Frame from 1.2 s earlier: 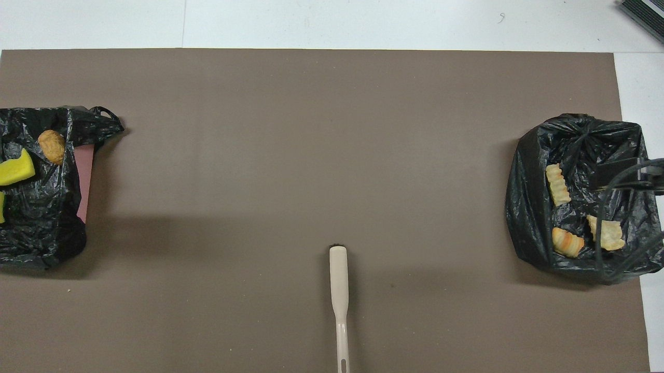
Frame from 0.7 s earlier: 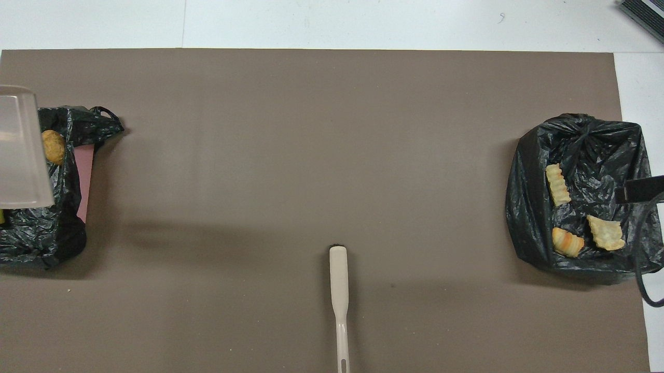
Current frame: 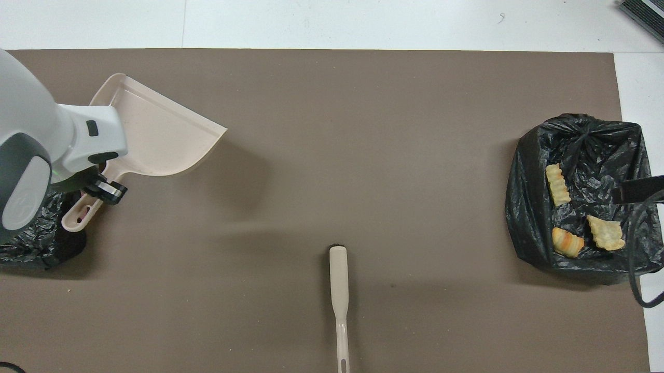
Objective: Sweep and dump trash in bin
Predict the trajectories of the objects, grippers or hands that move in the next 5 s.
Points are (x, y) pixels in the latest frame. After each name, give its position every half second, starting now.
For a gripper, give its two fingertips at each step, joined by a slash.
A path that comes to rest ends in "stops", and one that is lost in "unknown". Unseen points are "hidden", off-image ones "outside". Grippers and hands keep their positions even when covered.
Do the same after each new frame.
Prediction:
beige dustpan: (153, 138) (225, 161) (285, 174) (315, 175) (335, 174) stops
robot's left gripper: (110, 197)/(94, 190) (216, 226)/(199, 222) (277, 237)/(261, 234) (326, 219)/(312, 219) (342, 219)/(329, 219) (350, 201)/(312, 203) (290, 170)/(245, 174) (204, 158)/(157, 157) (106, 157)/(58, 154) (63, 156)/(14, 159) (51, 177)/outside

